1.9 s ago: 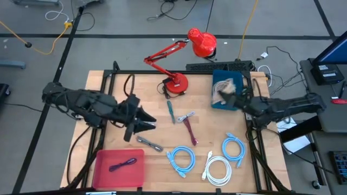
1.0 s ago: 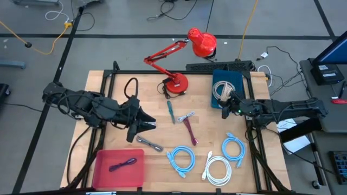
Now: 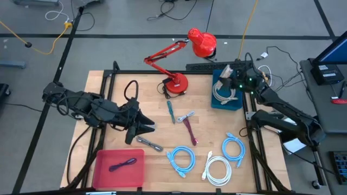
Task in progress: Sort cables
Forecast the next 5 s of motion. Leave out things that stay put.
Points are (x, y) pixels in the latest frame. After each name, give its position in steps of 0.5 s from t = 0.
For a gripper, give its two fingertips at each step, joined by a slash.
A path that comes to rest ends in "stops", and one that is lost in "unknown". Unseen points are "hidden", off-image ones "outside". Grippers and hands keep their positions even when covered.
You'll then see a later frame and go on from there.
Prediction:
robot's left gripper: (155, 123)/(155, 129) (154, 125)/(154, 132) (154, 125)/(154, 131) (153, 125)/(154, 131) (153, 125)/(154, 131) (153, 125)/(154, 131) (154, 123)/(154, 130) (155, 121)/(155, 128) (153, 125)/(154, 131) (152, 127)/(153, 133) (154, 116)/(155, 122)
robot's right gripper: (218, 78)/(218, 78) (215, 85)/(216, 85) (217, 86)/(218, 86) (223, 88)/(224, 88) (221, 87)/(226, 87) (219, 74)/(222, 75) (218, 88)/(218, 88) (217, 84)/(217, 84) (214, 86)/(214, 86) (216, 87)/(216, 87) (214, 70)/(214, 70)

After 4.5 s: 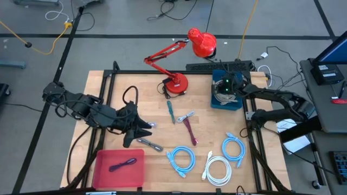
robot's left gripper: (152, 127)/(153, 133) (154, 116)/(155, 122) (162, 108)/(166, 111) (176, 119)/(178, 125) (187, 109)/(190, 114) (185, 111)/(189, 115) (184, 114)/(187, 119) (183, 115)/(184, 116) (155, 155)/(156, 156) (125, 175)/(126, 177) (120, 170)/(125, 174)
robot's right gripper: (216, 87)/(216, 87) (214, 70)/(214, 70) (217, 98)/(217, 98) (223, 133)/(223, 133) (229, 144)/(229, 144) (235, 151)/(234, 148) (236, 155)/(231, 145) (235, 155)/(231, 145) (233, 149)/(230, 139) (228, 137)/(226, 128) (227, 137)/(226, 128)

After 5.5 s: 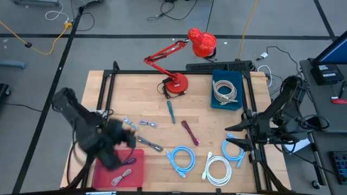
teal cable bundle: (171, 112) (171, 112) (171, 112) (171, 112) (172, 112) (172, 115) hidden hidden hidden hidden (121, 158)
robot's left gripper: (130, 128)/(135, 130) (141, 105)/(144, 109) (169, 110)/(173, 111) (170, 111)/(174, 113) (169, 110)/(173, 112) (172, 115)/(172, 116) (150, 136)/(150, 136) (115, 163)/(115, 164) (113, 155)/(113, 158) (115, 153)/(118, 158) (145, 118)/(150, 120)

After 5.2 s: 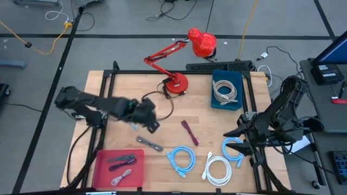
maroon cable bundle: (190, 133) (190, 133) (190, 133) (190, 133) (190, 133) (189, 133) (185, 128) (189, 118) (193, 123) (193, 121) (190, 120)
robot's left gripper: (151, 113)/(154, 116) (146, 118)/(146, 123) (152, 128)/(152, 133) (159, 134)/(160, 140) (156, 135)/(158, 141) (155, 137)/(156, 143) (155, 127)/(158, 131) (173, 119)/(176, 123) (188, 110)/(188, 114) (188, 114)/(188, 119) (188, 110)/(189, 118)
robot's right gripper: (226, 144)/(223, 136) (224, 144)/(222, 137) (198, 130)/(200, 127) (191, 130)/(193, 126) (190, 131)/(193, 127) (188, 136)/(191, 133) (182, 129)/(182, 129) (188, 118)/(188, 118) (192, 124)/(192, 124) (193, 121)/(193, 120) (192, 120)/(192, 119)

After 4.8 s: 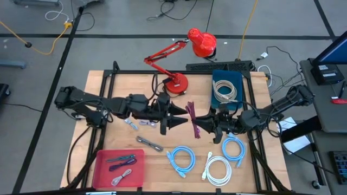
maroon cable bundle: (193, 120) (186, 121) (185, 119) (151, 128) (126, 155) (119, 170) stops
blue coiled cable: (182, 160) (182, 160) (182, 160) (182, 160) (182, 160) (182, 160) (182, 160) (182, 160) (181, 161) (182, 161) (188, 145)
robot's left gripper: (188, 112)/(188, 120) (189, 107)/(189, 116) (189, 112)/(189, 114) (173, 119)/(173, 120) (122, 153)/(122, 154) (121, 165)/(122, 169) (133, 148)/(135, 152) (139, 131)/(141, 135) (141, 131)/(143, 135) stops
robot's right gripper: (193, 120)/(193, 120) (185, 121)/(185, 121) (185, 119)/(184, 119) (203, 134)/(195, 127) (203, 137)/(194, 129) (198, 138)/(191, 131) (194, 138)/(196, 132) (193, 148)/(196, 143) (188, 156)/(190, 150) (195, 152)/(198, 148) (199, 133)/(200, 132)

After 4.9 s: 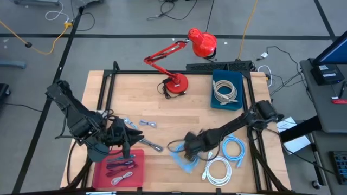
blue coiled cable: (185, 157) (201, 97) (209, 95) (217, 93) (225, 90) stops
robot's left gripper: (143, 132)/(145, 136) (143, 131)/(145, 135) (143, 132)/(145, 136) (143, 140)/(145, 144) (143, 141)/(145, 144) (143, 140)/(145, 144) (146, 137)/(147, 141) (146, 137)/(148, 141) (146, 136)/(148, 140) (141, 110)/(144, 114) (142, 115)/(142, 119)
robot's right gripper: (198, 142)/(199, 141) (213, 93)/(214, 93) (233, 76)/(234, 76) (234, 80)/(235, 79) (233, 89)/(237, 87) (222, 74)/(227, 73) (223, 117)/(222, 115) (255, 119)/(245, 113) (210, 142)/(205, 133) (199, 139)/(198, 131) (199, 140)/(198, 132)

